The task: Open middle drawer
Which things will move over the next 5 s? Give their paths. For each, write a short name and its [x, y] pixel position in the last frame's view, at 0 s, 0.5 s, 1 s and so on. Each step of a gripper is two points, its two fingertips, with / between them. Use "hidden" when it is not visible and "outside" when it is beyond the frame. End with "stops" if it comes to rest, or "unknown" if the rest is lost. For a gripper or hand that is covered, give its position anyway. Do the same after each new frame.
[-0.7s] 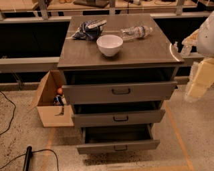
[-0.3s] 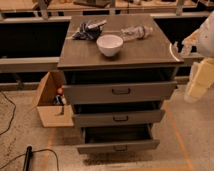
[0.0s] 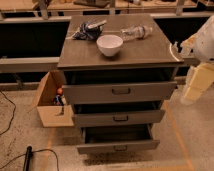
robot gripper: [181, 45]/[185, 103] [169, 59]/[176, 114] [161, 70]/[170, 122] [155, 79]/[165, 128] [151, 88]/[162, 133] [149, 96]/[158, 139] [146, 102]/[155, 142] [142, 108]/[150, 144] [139, 111]/[147, 146] [139, 111]/[147, 145] [140, 109]/[147, 142]

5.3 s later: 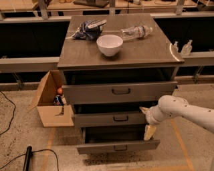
gray drawer with black handle: [118, 114] [118, 114] [118, 114] [118, 114] [118, 114] [119, 116] [119, 119] stops
robot gripper: [140, 108]/[146, 139] [140, 106]/[145, 136] [139, 103]/[144, 133] [139, 105]/[142, 131] [138, 109]/[139, 126] [138, 112]/[140, 126] [138, 116]/[140, 126] [138, 111]/[142, 131] [139, 106]/[142, 132] [139, 109]/[142, 126] [140, 103]/[144, 126]

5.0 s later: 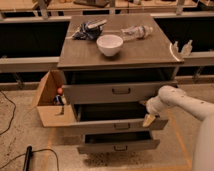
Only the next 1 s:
robot gripper: [140, 103]/[144, 126] [144, 110]/[145, 122] [144, 104]/[143, 114]

